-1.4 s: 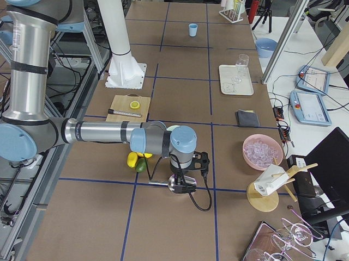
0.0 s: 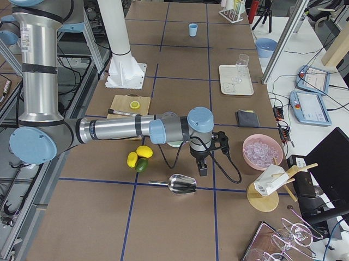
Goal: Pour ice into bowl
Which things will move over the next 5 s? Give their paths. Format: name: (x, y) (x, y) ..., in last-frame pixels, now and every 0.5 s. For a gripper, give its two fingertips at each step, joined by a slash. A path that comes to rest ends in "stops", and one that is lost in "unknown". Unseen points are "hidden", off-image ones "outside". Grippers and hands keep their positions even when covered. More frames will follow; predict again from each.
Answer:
light green bowl: (174, 136) (174, 136) (174, 136) (174, 136) (174, 136) (174, 136) (178, 126) (185, 104) (193, 82) (194, 75) (193, 74)
robot's right gripper: (198, 155)/(202, 173) (199, 148)/(205, 164) (192, 138)/(197, 153) (178, 139)/(179, 153) (174, 142)/(175, 152) (174, 146)/(174, 148) (179, 140)/(179, 141) (191, 118)/(191, 119) (193, 86)/(193, 87) (193, 76)/(193, 77) (190, 78)/(190, 78)

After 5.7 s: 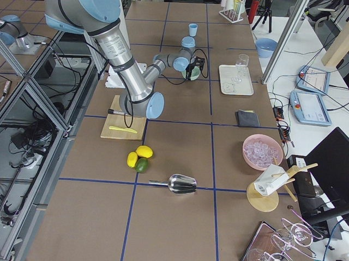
robot's left gripper: outside outside outside outside outside (214, 4)/(208, 8) (210, 9)/(206, 14) (203, 10)/(197, 15) (199, 15)/(194, 19) (198, 13)/(195, 18) (196, 15)/(194, 20)
robot's right gripper: (189, 79)/(189, 80) (191, 78)/(190, 83) (198, 75)/(197, 84) (210, 75)/(212, 86) (216, 91)/(221, 103) (214, 113)/(219, 126) (210, 128)/(216, 142) (210, 130)/(215, 144) stops

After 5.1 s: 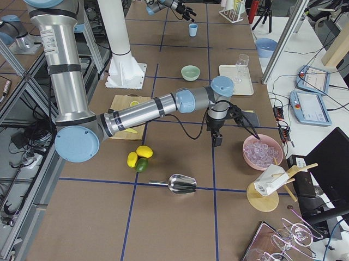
robot's left gripper: (195, 16)/(193, 21) (192, 19)/(190, 24) (191, 22)/(190, 28) (190, 25)/(189, 31) (190, 27)/(189, 33) (190, 28)/(189, 34) (192, 26)/(191, 33) (193, 26)/(192, 33) (194, 28)/(194, 35) stops

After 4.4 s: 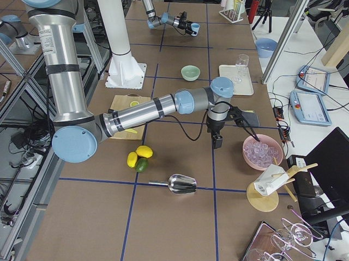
light blue cup: (195, 29) (196, 28) (197, 28) (199, 29) (203, 33) (203, 38) (202, 42) (200, 44) (199, 44) (198, 45) (196, 45)
clear ice cube: hidden hidden hidden hidden hidden hidden (201, 46) (200, 49) (199, 53) (197, 59) (193, 67)
robot's left gripper: (196, 27)/(196, 33) (196, 27)/(196, 33) (197, 29)/(197, 33) (201, 28)/(199, 33) (208, 33)/(205, 39) (210, 36)/(207, 44) (208, 41)/(205, 49) (205, 43)/(202, 52) (205, 42)/(202, 49) (202, 43)/(200, 48) (199, 44)/(197, 48)
robot's right gripper: (209, 133)/(214, 148) (209, 133)/(214, 148) (209, 134)/(214, 149) (207, 139)/(212, 155) (199, 151)/(203, 168) (194, 156)/(198, 174) (192, 158)/(196, 176) (189, 160)/(193, 179) (189, 161)/(192, 180) (187, 164)/(189, 183) (186, 166)/(188, 185)

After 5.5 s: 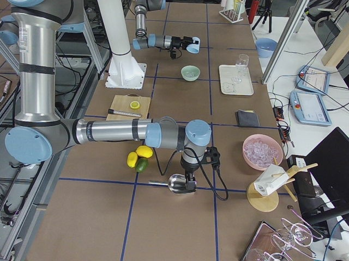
light blue cup: (194, 45) (200, 42) (206, 38) (212, 32) (213, 21) (210, 15) (205, 13) (202, 18) (198, 25) (196, 29) (195, 32)
robot's left gripper: (198, 43)/(197, 47) (201, 35)/(200, 41) (213, 36)/(208, 45) (222, 29)/(216, 36) (220, 21)/(214, 27) (210, 15)/(205, 20) (208, 11)/(205, 15) (203, 19)/(202, 22) (200, 26)/(199, 30) (197, 30)/(196, 34) (196, 31)/(195, 35)
robot's right gripper: (186, 167)/(188, 185) (184, 168)/(185, 187) (186, 167)/(188, 186) (187, 165)/(190, 184) (190, 160)/(192, 179) (192, 152)/(196, 170) (196, 146)/(200, 164) stops

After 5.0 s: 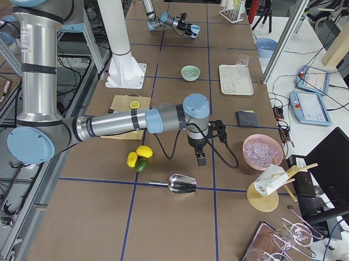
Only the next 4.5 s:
robot's left gripper: (196, 31)/(195, 35) (196, 30)/(194, 35) (195, 27)/(194, 33) (196, 20)/(194, 25) (200, 19)/(196, 26) (207, 16)/(202, 24) (208, 8)/(203, 16) outside/(205, 5) outside/(194, 3) outside/(190, 2)
robot's right gripper: (197, 146)/(201, 164) (196, 146)/(201, 164) (197, 146)/(201, 164) (197, 146)/(201, 164) (197, 146)/(201, 164) (196, 146)/(201, 164) (196, 147)/(201, 164) (196, 147)/(200, 164) (198, 139)/(203, 155) (202, 110)/(206, 123)

